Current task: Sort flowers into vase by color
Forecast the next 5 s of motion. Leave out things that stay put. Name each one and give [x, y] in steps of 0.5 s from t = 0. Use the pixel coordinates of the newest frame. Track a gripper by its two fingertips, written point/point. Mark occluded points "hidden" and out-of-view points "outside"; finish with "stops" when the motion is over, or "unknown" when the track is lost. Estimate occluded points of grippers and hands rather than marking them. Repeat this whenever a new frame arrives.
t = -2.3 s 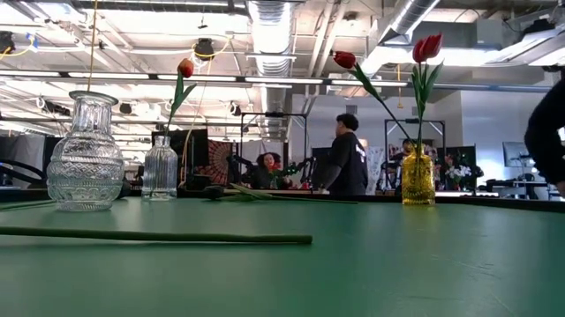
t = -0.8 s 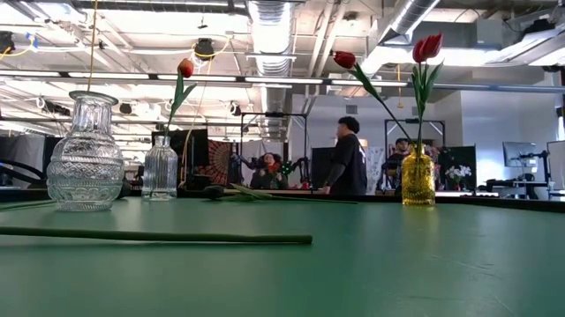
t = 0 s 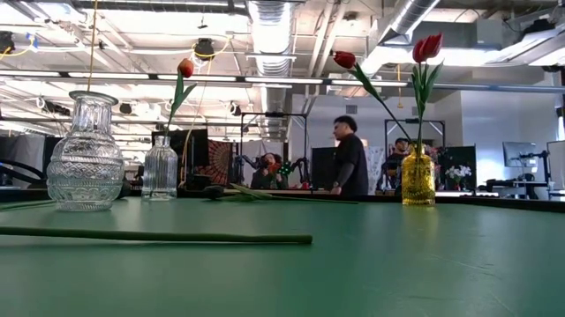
orange tulip: hidden hidden hidden hidden [189, 39] [177, 51] [176, 64] [174, 88] [170, 99] [175, 105] [176, 105]
robot's left gripper: outside outside outside outside [200, 28]/[200, 28] [181, 63]/[181, 63] [179, 76]/[179, 76] [173, 108]/[173, 108] [169, 115]/[169, 115] [163, 122]/[173, 120] [152, 119]/[159, 105]

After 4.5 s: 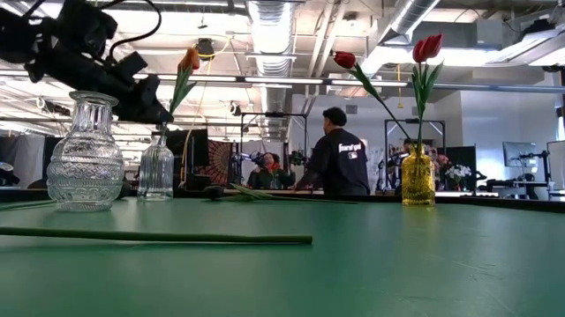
orange tulip: hidden hidden hidden hidden hidden hidden hidden hidden hidden [399, 55] [372, 47]
robot's left gripper: [163, 122]/[173, 120] [152, 119]/[159, 105] [149, 89]/[147, 56] [222, 9]/outside [273, 22]/outside [278, 29]/outside [276, 31]/outside [277, 30]/outside outside outside [286, 13]/outside
robot's right gripper: outside outside outside outside outside outside outside outside [534, 103]/[533, 103] [368, 37]/[367, 36] [301, 10]/[301, 9]

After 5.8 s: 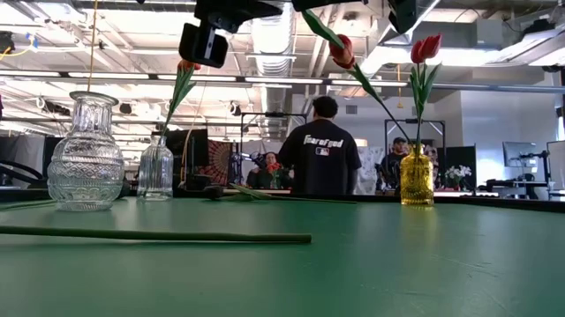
orange tulip: [327, 33] [330, 21] [334, 8] hidden hidden [167, 42] [163, 52] [159, 63] [164, 80] [169, 96] [173, 104]
robot's left gripper: [283, 5]/outside outside outside outside outside [175, 19]/[175, 19] [164, 55]/[164, 55] [162, 70]/[162, 70] [170, 86]/[170, 86] [172, 98]/[172, 98] [170, 101]/[172, 100]
robot's right gripper: [295, 7]/[294, 6] [294, 4]/outside outside outside outside outside outside/[387, 7] outside/[383, 16] outside/[380, 20] stops

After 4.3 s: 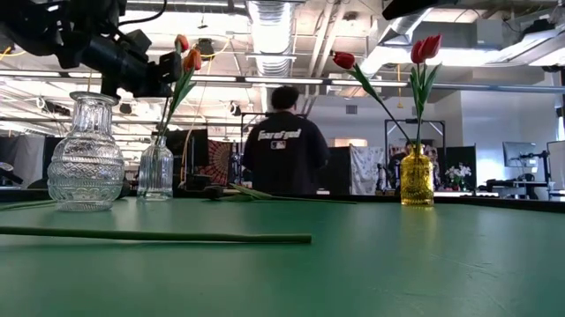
small ribbed clear glass vase: [156, 170] [156, 170] [159, 170] [169, 170] [179, 171] stops
orange tulip: [173, 112] [173, 112] [178, 110] [189, 106] [195, 104] [195, 104] [195, 104] [195, 104] hidden hidden hidden
orange tulip: [169, 92] [169, 100] [178, 103] [194, 100] [206, 100] [206, 100] [206, 100] [206, 100] hidden hidden hidden
flower with long thick green stem: [152, 236] [152, 236] [152, 236] [152, 236] [152, 236] [152, 236] [152, 236] [152, 236] [152, 236] [142, 205] [118, 128]
robot's left gripper: [173, 94]/[173, 94] [172, 100]/[172, 100] [167, 102]/[174, 99] [171, 100]/[181, 95] [153, 90]/[164, 86] [160, 116]/[167, 109] [149, 118]/[147, 104] [160, 89]/[154, 75] [162, 75]/[155, 58] [153, 94]/[147, 79] [159, 54]/[152, 36]
robot's right gripper: outside/[382, 19] outside/[383, 19] outside/[383, 20] outside/[383, 20] outside/[383, 19] outside/[353, 8] outside/[281, 1] [192, 32]/[205, 79] [59, 88]/[108, 130] outside/[55, 239] [85, 262]/[88, 261]

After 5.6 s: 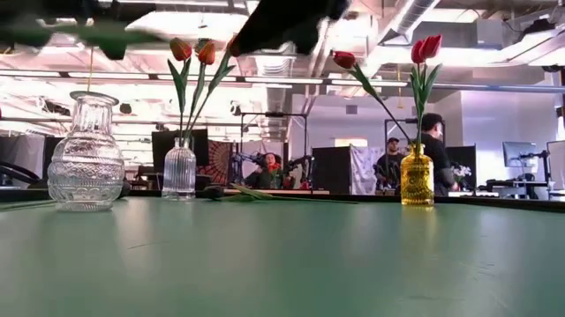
robot's left gripper: [157, 6]/outside outside outside outside outside outside outside outside outside outside outside
robot's right gripper: [238, 47]/[238, 48] outside outside outside outside outside outside outside outside outside outside

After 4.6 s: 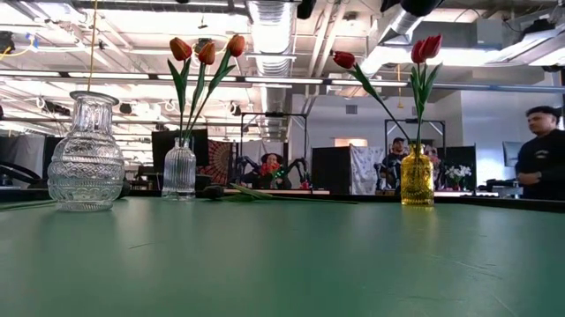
flower with long thick green stem: hidden [126, 25] [121, 29] [117, 34] [114, 38] [113, 44] [113, 51] [108, 59] [106, 67] stops
robot's left gripper: outside outside outside outside outside outside outside [132, 9]/[132, 9] [126, 41]/[126, 40] [128, 50]/[119, 34] [108, 44]/[95, 17]
robot's right gripper: outside outside outside outside outside outside outside outside outside/[250, 25] [252, 48]/[264, 72] [267, 80]/[278, 96]

